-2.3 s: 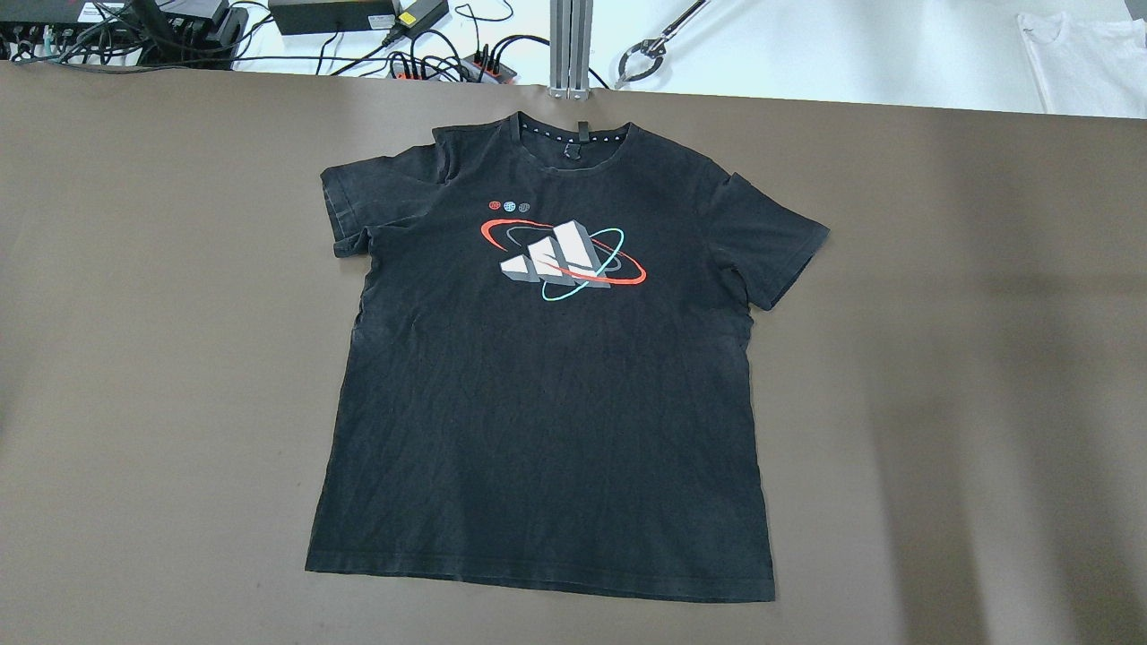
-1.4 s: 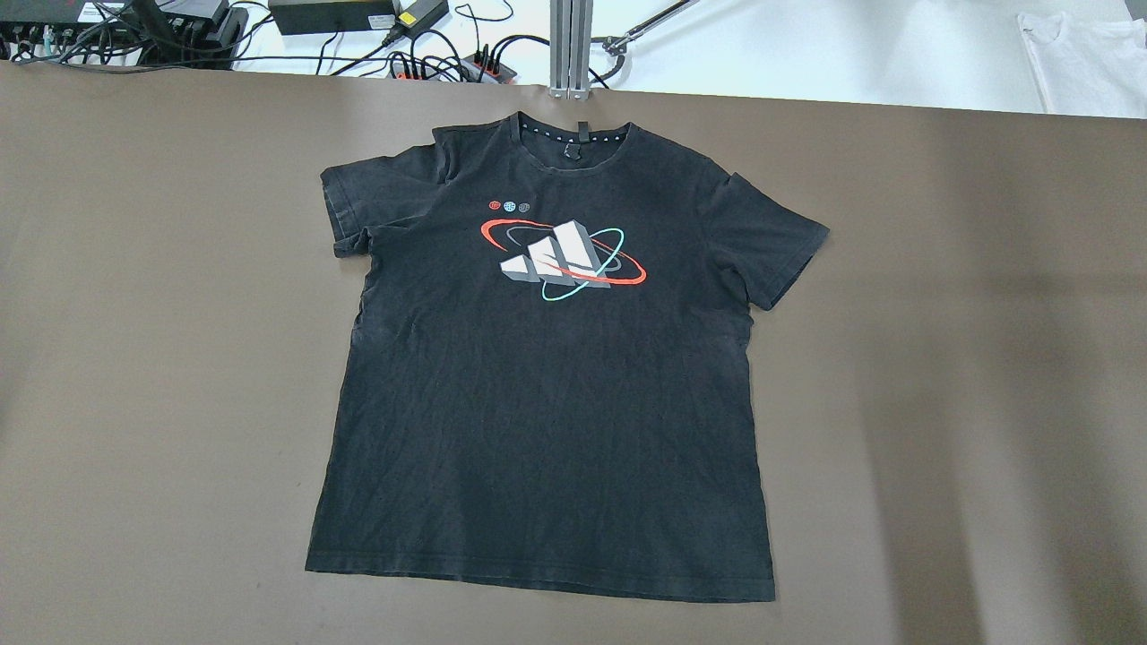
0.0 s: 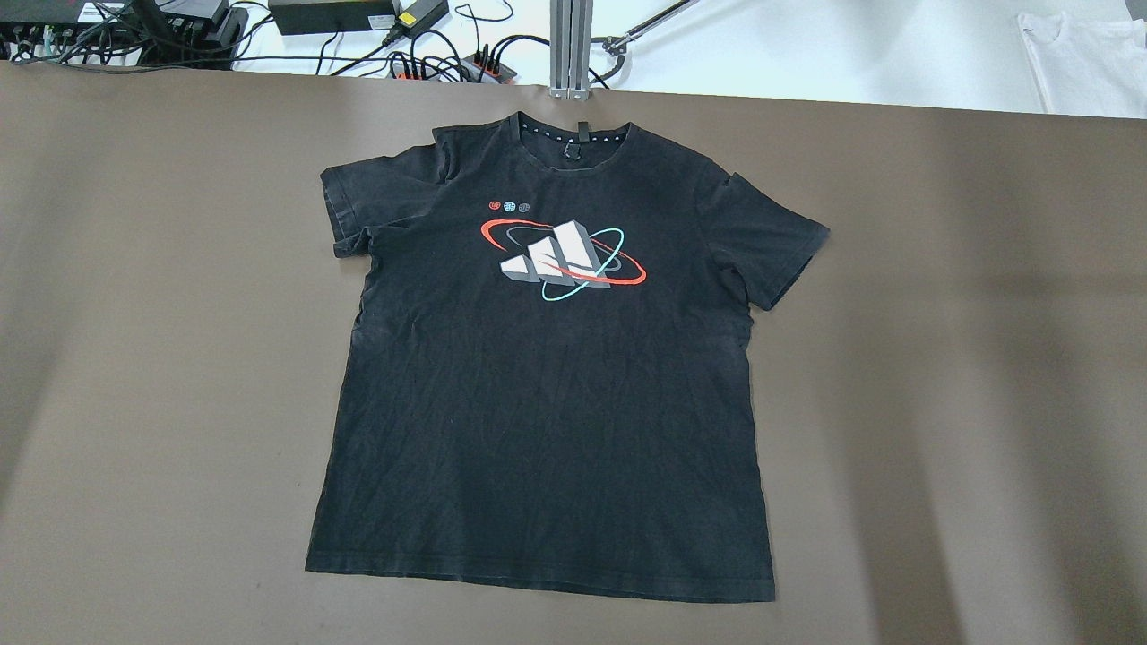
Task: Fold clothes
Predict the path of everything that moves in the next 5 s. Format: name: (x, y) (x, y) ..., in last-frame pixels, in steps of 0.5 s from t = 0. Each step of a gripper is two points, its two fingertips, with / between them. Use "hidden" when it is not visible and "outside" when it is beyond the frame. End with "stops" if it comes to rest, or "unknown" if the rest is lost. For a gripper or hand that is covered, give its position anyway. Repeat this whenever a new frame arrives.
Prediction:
robot's left gripper: outside outside/(17, 161) (104, 110)/(159, 141) (258, 140)/(309, 163) (289, 163)/(338, 183) (319, 172)/(350, 186) (315, 175)/(344, 187) (331, 178)/(334, 179) (361, 153)/(362, 153) (464, 166)/(465, 166) (511, 205)/(511, 205)
robot's right gripper: outside (1076, 251)/outside (954, 224)/(1018, 209) (907, 222)/(969, 210) (893, 234)/(954, 220) (892, 238)/(951, 225) (887, 243)/(946, 230) (884, 246)/(943, 232) (880, 248)/(938, 234) (876, 251)/(935, 237) (873, 255)/(931, 241)

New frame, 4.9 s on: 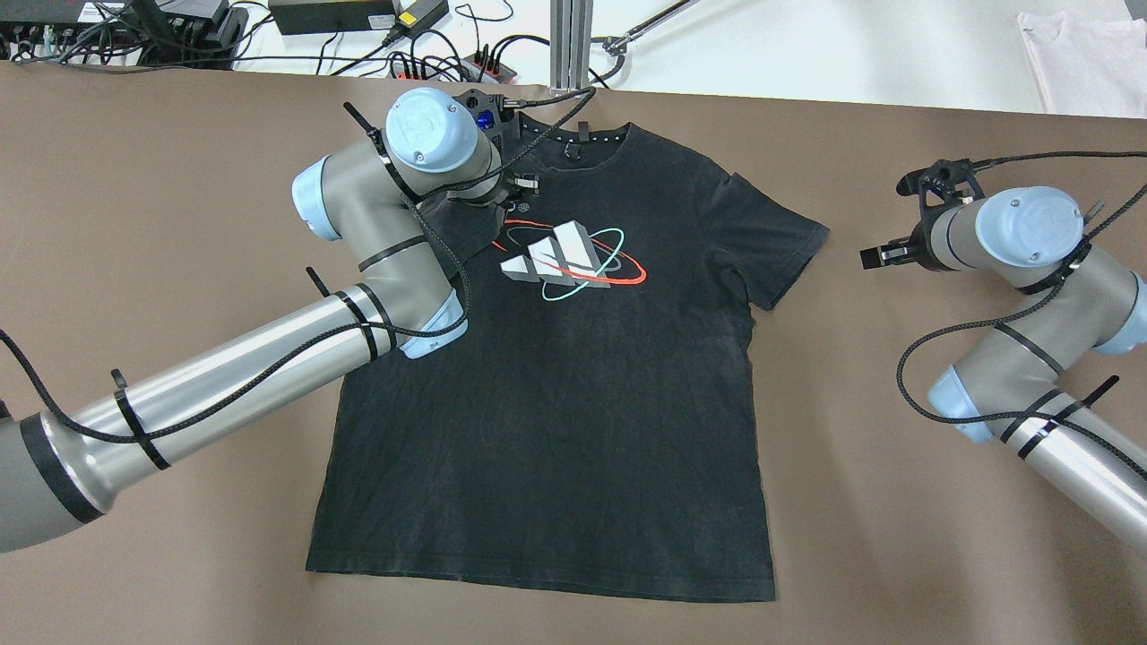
robot's left gripper: (508, 202)/(509, 202) (524, 211)/(525, 211) (537, 220)/(571, 216) (531, 232)/(590, 227) (527, 237)/(586, 232) (526, 238)/(584, 233) (521, 227)/(579, 223) (458, 199)/(515, 201) (430, 198)/(486, 201) stops
robot's right gripper: (874, 254)/(932, 240) (868, 258)/(926, 244) (843, 246)/(902, 241) (803, 225)/(857, 227) (796, 221)/(844, 224) (806, 219)/(829, 221) (800, 203)/(801, 203) (716, 180)/(716, 180) (631, 197)/(632, 197) (610, 203)/(631, 211) (617, 224)/(671, 238)

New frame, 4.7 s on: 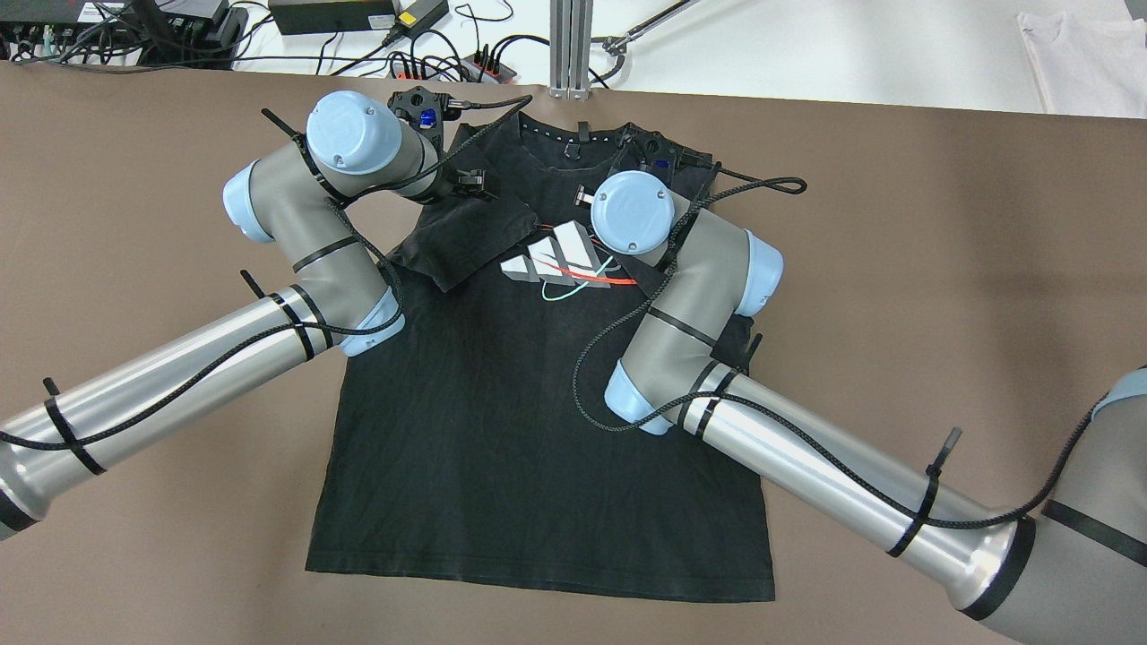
robot's left gripper: (431, 193)/(487, 196) (429, 208)/(486, 207) (416, 299)/(473, 289) (353, 419)/(410, 404) (314, 519)/(373, 502) (272, 560)/(333, 546) (292, 573)/(325, 568) (296, 577)/(326, 573) (303, 575)/(333, 571) (306, 570)/(333, 567) (307, 562)/(330, 560)
robot's right gripper: (607, 205)/(643, 218) (618, 250)/(676, 263) (619, 354)/(680, 367) (652, 454)/(712, 479) (698, 530)/(757, 558) (719, 554)/(778, 581) stops

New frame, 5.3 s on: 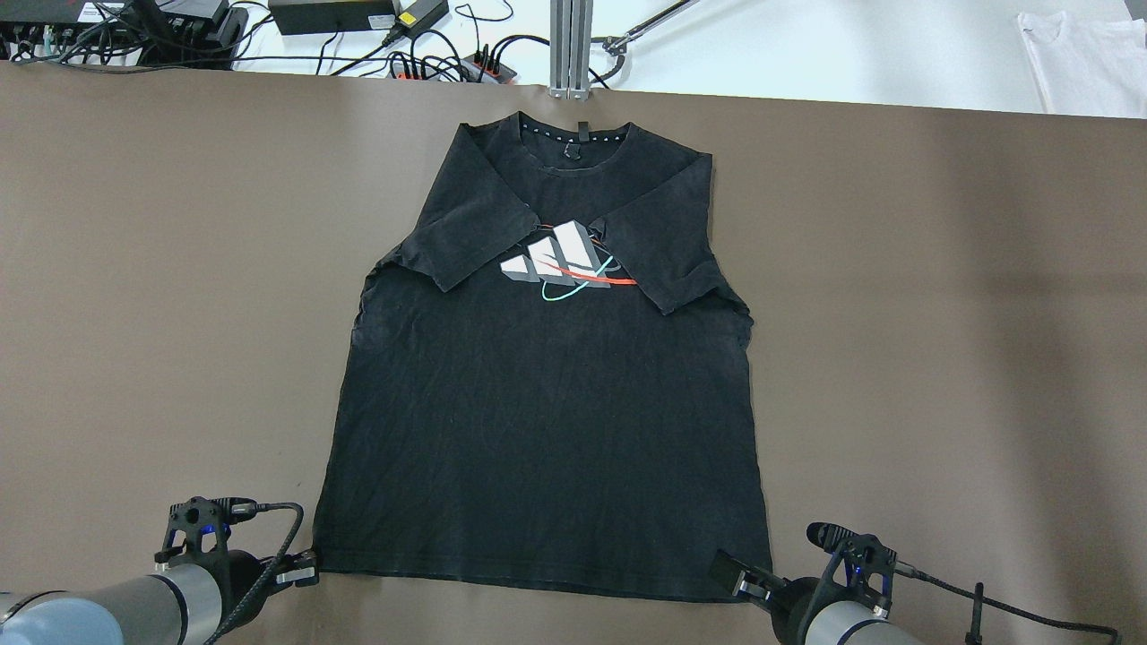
black printed T-shirt: (552, 374) (552, 374) (552, 374) (552, 374) (552, 374) (552, 374) (553, 373) (556, 368) (555, 407) (550, 479) (547, 523)
robot's left gripper: (317, 557)/(320, 556) (319, 555)/(321, 555) (320, 555)/(322, 555) (320, 555)/(322, 555) (322, 555)/(324, 555) (322, 555)/(323, 555) (329, 549)/(331, 549) (330, 505)/(332, 505) (329, 475)/(331, 475) outside outside
robot's right gripper: (721, 557)/(782, 583) (742, 564)/(804, 589) (757, 587)/(812, 607) (757, 593)/(785, 603) (758, 592)/(776, 599) (764, 591)/(772, 594) (763, 588)/(764, 589) (764, 561)/(765, 562) (771, 546)/(773, 546) outside outside

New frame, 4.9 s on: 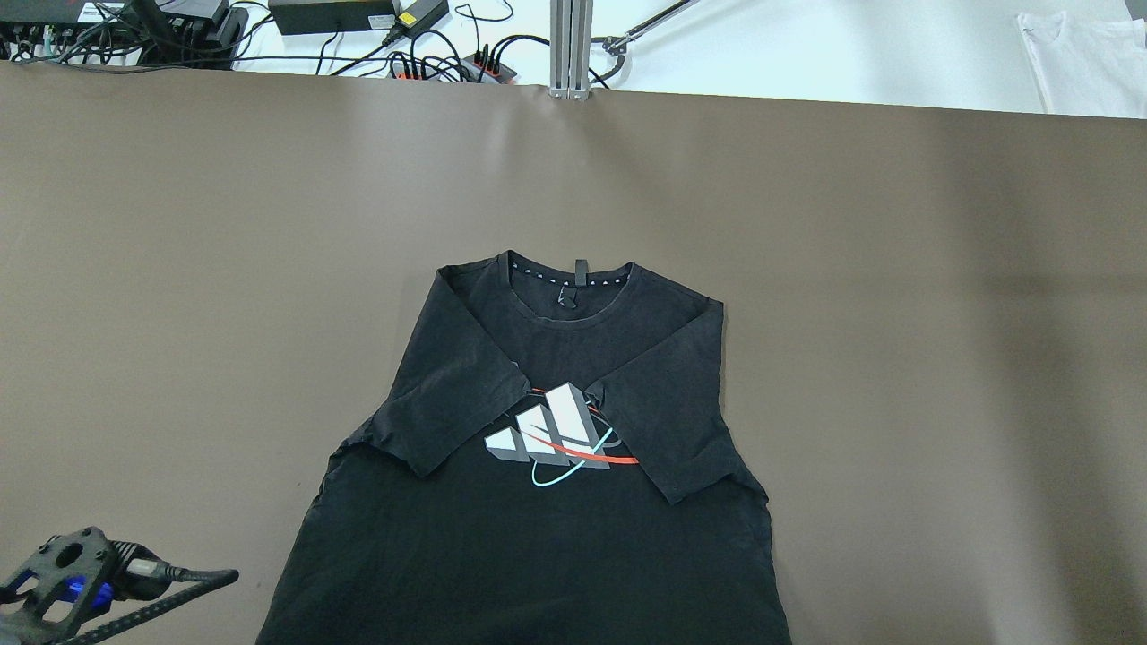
black printed T-shirt: (547, 529) (551, 491) (555, 446) (552, 417) (558, 399) (552, 396) (552, 396) (554, 391) stops
robot's left gripper: outside (324, 544)/(327, 544) (316, 370)/(318, 369) (334, 291)/(337, 291) (374, 232)/(376, 232) (386, 234)/(388, 234) (389, 238)/(392, 238) (356, 217)/(397, 217) (296, 300)/(356, 308) (317, 393)/(374, 405) (333, 440)/(381, 452)
robot's right gripper: outside outside (794, 487)/(796, 488) (802, 415)/(804, 415) (796, 358)/(798, 359) (766, 342)/(767, 343) (787, 318)/(788, 319) (792, 290)/(830, 296) (768, 296)/(834, 305) stops

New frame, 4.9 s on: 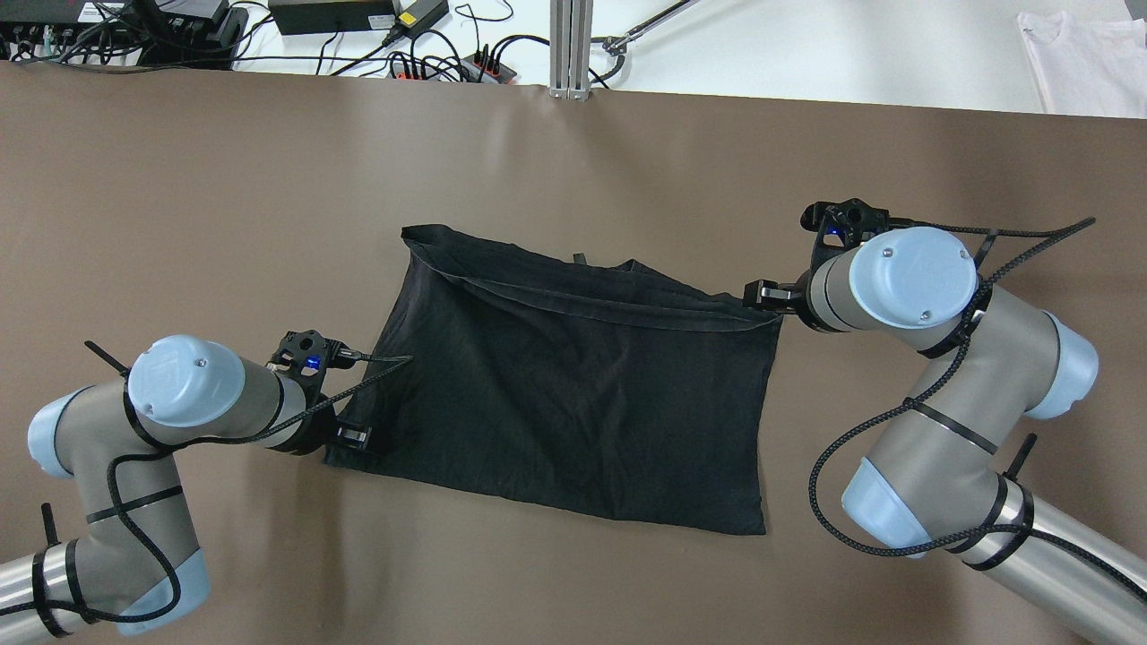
black printed T-shirt: (557, 385) (557, 385) (552, 383) (529, 370) (530, 338) (536, 313) stops
robot's left gripper: (334, 435)/(383, 447) (336, 460)/(367, 468) (342, 457)/(345, 458) (301, 353)/(303, 354) (357, 214)/(360, 215) (424, 144)/(427, 144) (419, 127)/(442, 134) (393, 125)/(449, 141) (391, 130)/(447, 146) (387, 136)/(442, 152) (386, 139)/(441, 154)
robot's right gripper: (762, 301)/(828, 310) (761, 301)/(827, 309) (756, 305)/(822, 314) (749, 313)/(815, 321) (744, 318)/(810, 327) (741, 320)/(806, 329) (733, 327)/(798, 337) (699, 315)/(754, 339) (651, 321)/(699, 348) (651, 334)/(677, 351) (658, 344)/(659, 345)

